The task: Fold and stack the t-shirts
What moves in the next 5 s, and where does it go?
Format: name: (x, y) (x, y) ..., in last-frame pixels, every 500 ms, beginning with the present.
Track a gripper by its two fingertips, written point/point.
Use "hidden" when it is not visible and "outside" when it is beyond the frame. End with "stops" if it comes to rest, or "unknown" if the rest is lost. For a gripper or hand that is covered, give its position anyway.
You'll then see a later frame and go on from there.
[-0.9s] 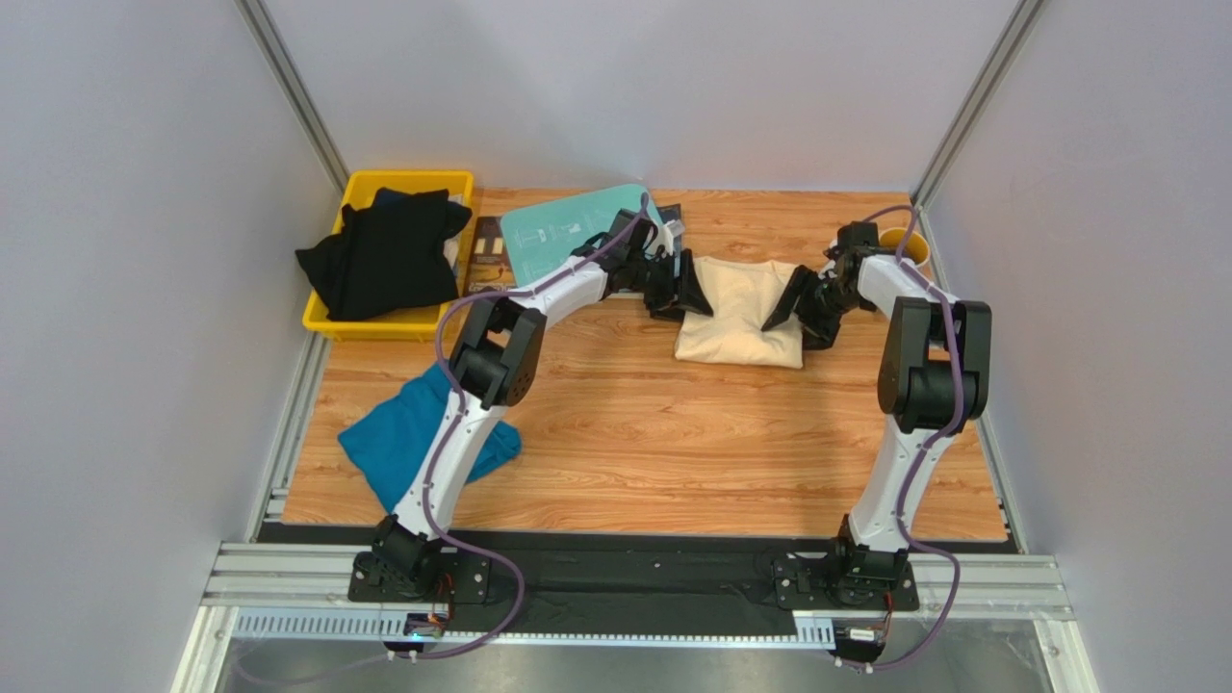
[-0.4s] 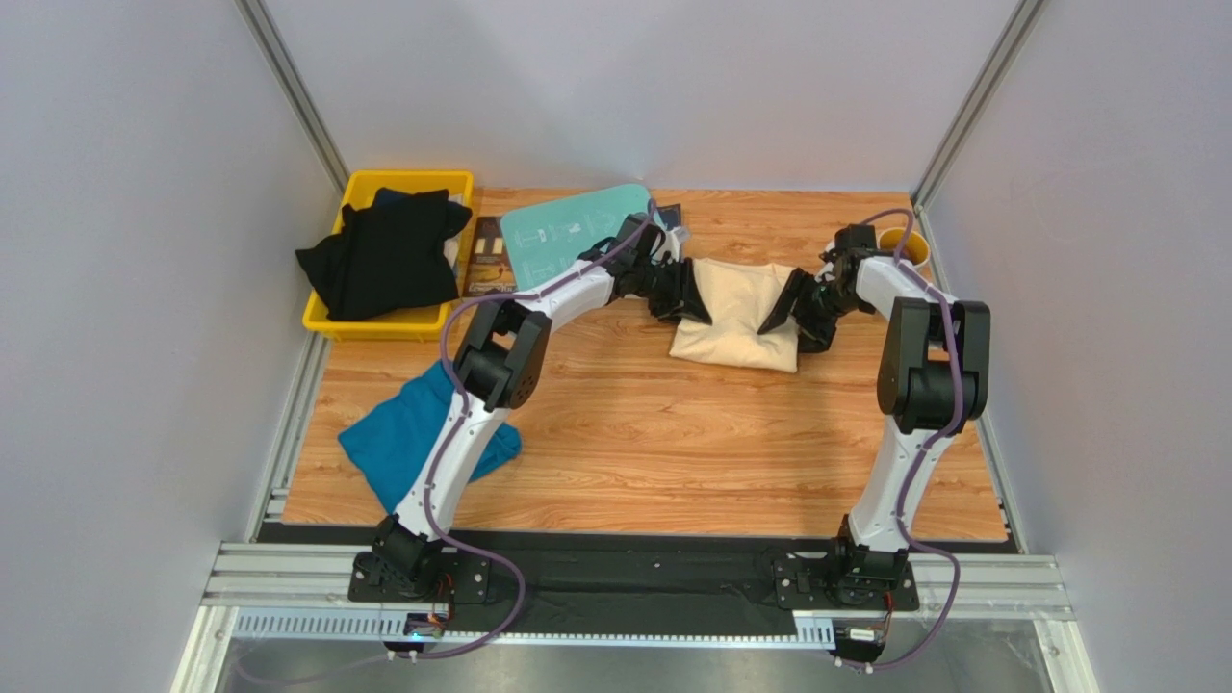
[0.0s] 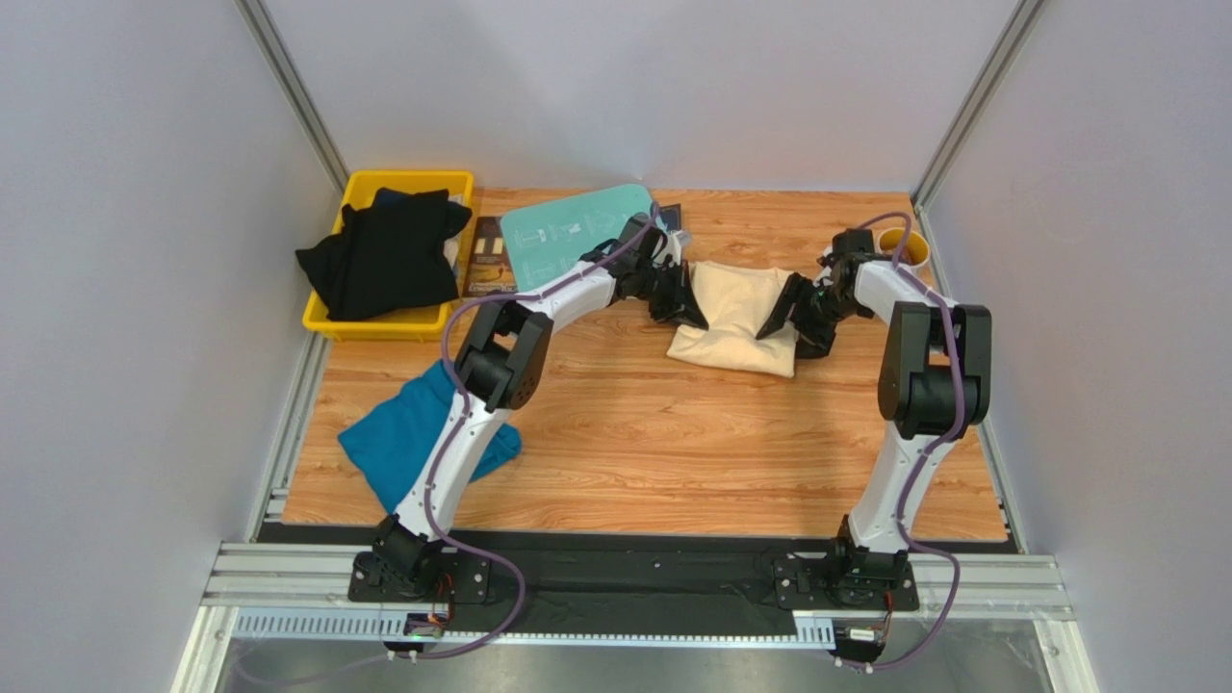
cream folded t-shirt: (735, 320) (726, 361) (718, 369) (662, 354) (602, 355) (553, 371) (511, 385) (474, 399) (453, 402) (447, 366) (447, 385)
robot's left gripper: (707, 329)/(707, 329) (690, 367)/(690, 367) (684, 374)/(684, 374) (650, 354)/(650, 354) (573, 360)/(573, 360) (518, 380)/(518, 380) (474, 388)/(474, 388) (437, 395)/(437, 395) (414, 403)/(414, 403) (439, 344)/(439, 344) (424, 371)/(424, 371)
robot's right gripper: (759, 339)/(785, 358) (772, 351)/(803, 370) (769, 386)/(798, 404) (777, 369)/(807, 388) (769, 364)/(797, 383) (758, 351)/(785, 370) (753, 352)/(779, 373) (746, 359)/(770, 380) (737, 354)/(760, 375) stops

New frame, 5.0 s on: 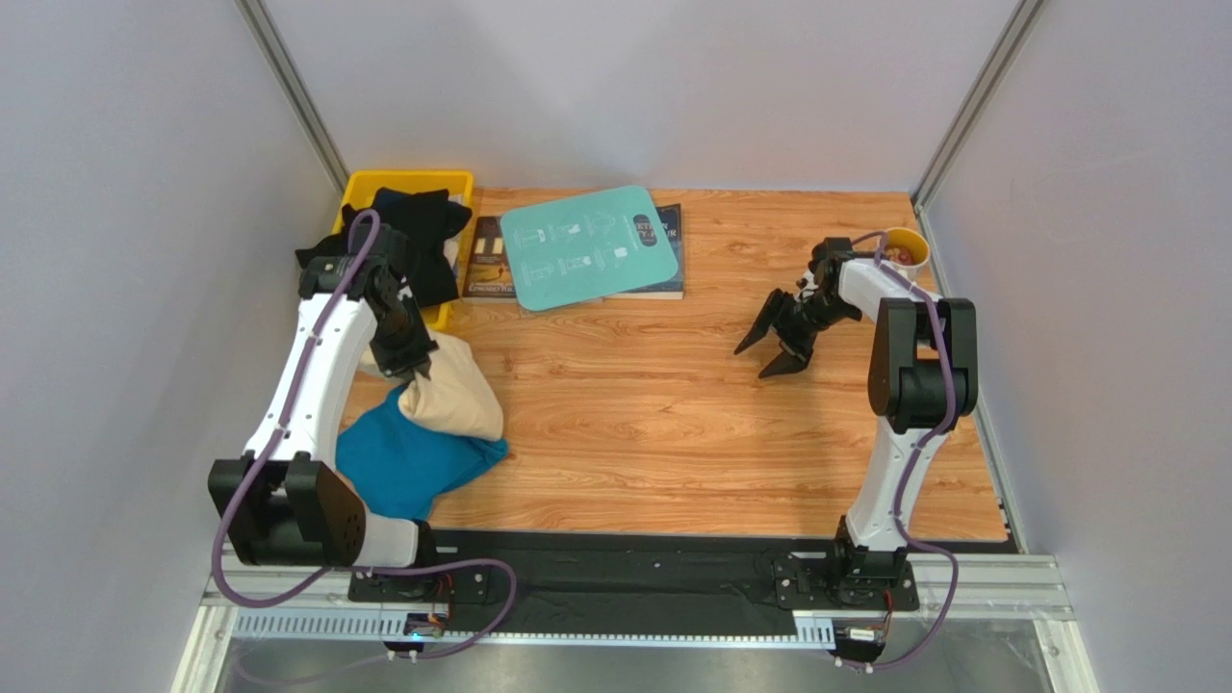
cream folded t-shirt: (447, 387) (445, 416) (416, 435) (416, 435) (416, 435) (416, 435) (415, 435) (412, 435) (396, 435) (386, 437) (383, 440)
blue folded t-shirt: (416, 450) (416, 456) (416, 456) (416, 456) (416, 456) (416, 456) (415, 457) (409, 460) (394, 464) (384, 466) (381, 468)
robot's left gripper: (424, 377)/(424, 377) (406, 419)/(417, 414) (384, 372)/(402, 361) (416, 429)/(435, 419) (429, 405)/(447, 395) (538, 345)/(557, 339) (536, 399)/(551, 396) (482, 447)/(498, 446) (461, 452)/(478, 451) (456, 424)/(477, 421) (551, 316)/(571, 308)
robot's right gripper: (737, 353)/(760, 374) (737, 353)/(760, 375) (737, 353)/(760, 375) (737, 353)/(760, 375) (737, 348)/(762, 372) (713, 333)/(739, 354) (710, 312)/(736, 332) (715, 318)/(741, 339) (713, 312)/(738, 333) (715, 313)/(739, 334) (697, 311)/(724, 330)

